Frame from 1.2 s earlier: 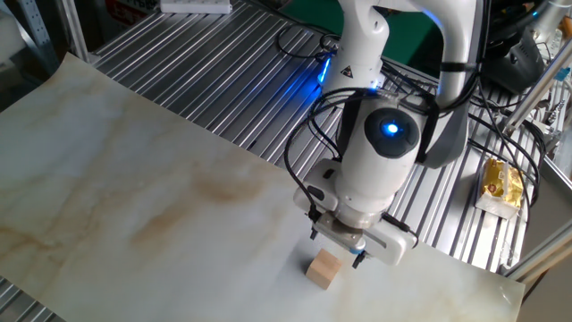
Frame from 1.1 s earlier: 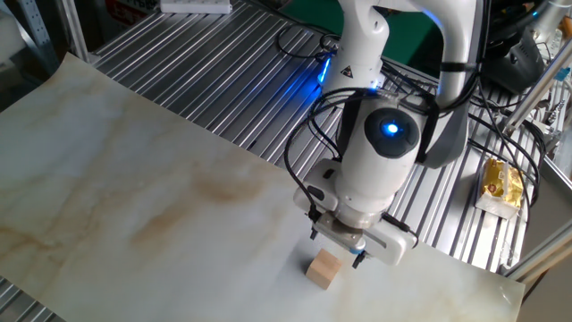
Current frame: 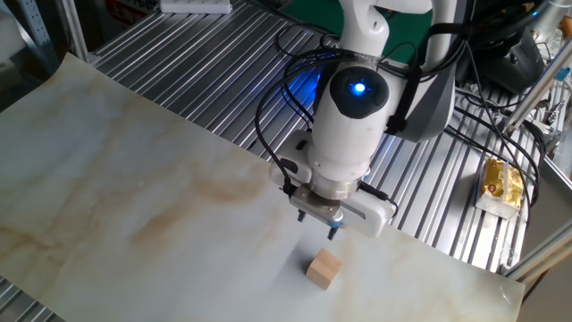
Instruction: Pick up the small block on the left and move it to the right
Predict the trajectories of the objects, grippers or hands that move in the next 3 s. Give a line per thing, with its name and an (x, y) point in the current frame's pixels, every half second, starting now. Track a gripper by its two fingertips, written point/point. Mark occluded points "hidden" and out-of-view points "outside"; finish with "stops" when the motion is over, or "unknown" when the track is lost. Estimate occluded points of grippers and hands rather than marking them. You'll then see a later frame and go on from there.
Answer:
gripper: (310, 229)/(348, 252) (310, 229)/(348, 252) (316, 228)/(316, 229) (303, 222)/(303, 222) (275, 202)/(275, 202) (271, 195)/(271, 195) (270, 193)/(270, 193)

